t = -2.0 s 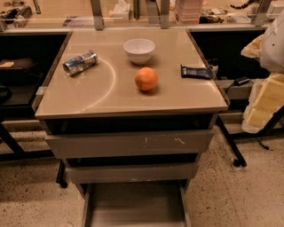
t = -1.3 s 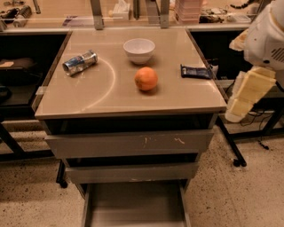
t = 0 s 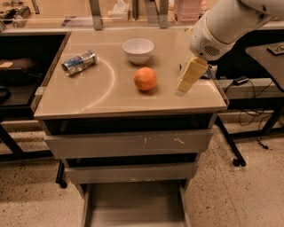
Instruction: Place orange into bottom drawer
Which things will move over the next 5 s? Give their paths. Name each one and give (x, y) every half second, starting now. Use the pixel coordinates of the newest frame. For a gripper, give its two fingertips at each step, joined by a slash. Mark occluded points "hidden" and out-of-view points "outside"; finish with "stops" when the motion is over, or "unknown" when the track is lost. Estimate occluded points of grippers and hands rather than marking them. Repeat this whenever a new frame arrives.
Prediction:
orange: (146, 79) (146, 79) (146, 79) (146, 79) (146, 79) (146, 79) (146, 79) (146, 80) (150, 85) (156, 99) (158, 128)
robot gripper: (179, 94)/(187, 32) (173, 94)/(183, 36) (153, 95)/(166, 44) (149, 97)/(160, 52) (144, 98)/(154, 60) (141, 98)/(149, 66) (140, 94)/(146, 71) (140, 93)/(146, 71) (145, 100)/(150, 74) (151, 116)/(156, 86) (151, 147)/(158, 111)

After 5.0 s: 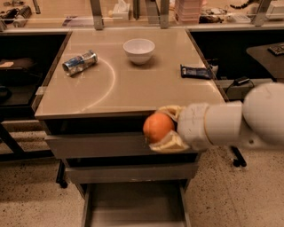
orange: (158, 128) (187, 155) (201, 162) (193, 168) (187, 185) (183, 198) (181, 203) (178, 203) (175, 201) stops
robot gripper: (151, 147)/(158, 111) (178, 172)/(186, 139) (191, 178)/(201, 148) (185, 184)/(194, 155) (180, 199)/(187, 173) (177, 210)/(184, 187) (175, 215)/(182, 192) (173, 214)/(179, 192) (170, 212)/(176, 192) (169, 211)/(176, 192) (168, 213)/(174, 193)

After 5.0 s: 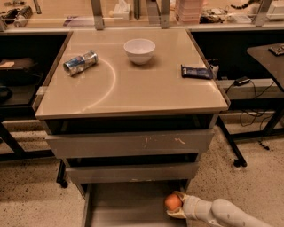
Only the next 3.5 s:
orange: (173, 203) (166, 206) (159, 208) (154, 210) stops
robot gripper: (168, 213)/(174, 193) (161, 215)/(167, 196) (154, 218)/(159, 199) (151, 221)/(155, 201) (150, 222)/(154, 202) (150, 222)/(154, 202) (150, 223)/(154, 203) (153, 225)/(156, 197)

